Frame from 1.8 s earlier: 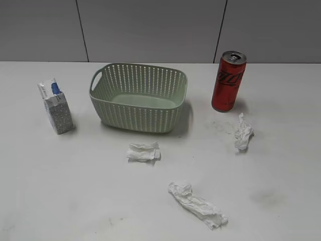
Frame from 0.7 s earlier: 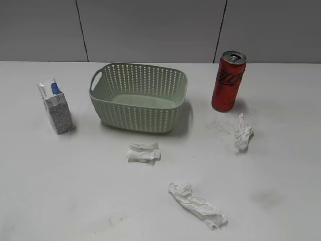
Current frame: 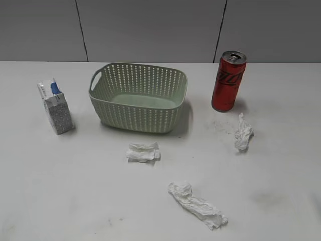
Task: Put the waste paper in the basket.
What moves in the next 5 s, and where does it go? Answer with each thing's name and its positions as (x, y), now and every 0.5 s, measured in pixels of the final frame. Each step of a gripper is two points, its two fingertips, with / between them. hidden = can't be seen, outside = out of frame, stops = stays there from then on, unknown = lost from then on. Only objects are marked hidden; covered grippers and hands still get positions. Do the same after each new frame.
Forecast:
small crumpled white tissue: (244, 133) (244, 133) (239, 136) (241, 139) (221, 86) (187, 47) (154, 63) (150, 99) stops
robot's right gripper: outside (251, 121)/(280, 119) (225, 133)/(250, 132) (235, 137)/(240, 137) (234, 113)/(236, 113) (174, 29)/(176, 28) (146, 66)/(160, 61) (151, 75)/(177, 66) (191, 142)/(215, 127) (180, 206)/(198, 179) (187, 223)/(204, 197)

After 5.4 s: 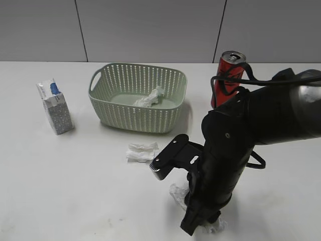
long twisted white tissue: (197, 208) (192, 188) (164, 109) (144, 61) (148, 92) (148, 92) hidden hidden hidden (148, 92) (148, 92)
folded white tissue: (143, 152) (143, 152) (143, 152) (143, 152) (143, 152) (143, 152) (143, 152) (143, 152) hidden hidden (154, 63)
robot's right gripper: (199, 222)/(206, 209) (198, 200)/(198, 200) (140, 54)/(140, 54) (136, 77)/(149, 70) (133, 78)/(158, 68) (142, 113)/(171, 108) (128, 142)/(157, 135) (126, 151)/(155, 145) (136, 158)/(151, 155) (135, 133)/(135, 133) (140, 41)/(140, 41)

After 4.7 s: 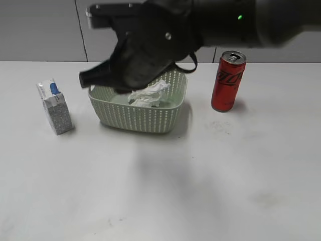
folded white tissue: hidden (154, 63) (156, 92) stops
robot's right gripper: (120, 85)/(120, 85) (147, 60)/(147, 60) (138, 87)/(165, 80) (184, 26)/(212, 20) (266, 26)/(294, 24) (309, 52)/outside outside outside outside stops

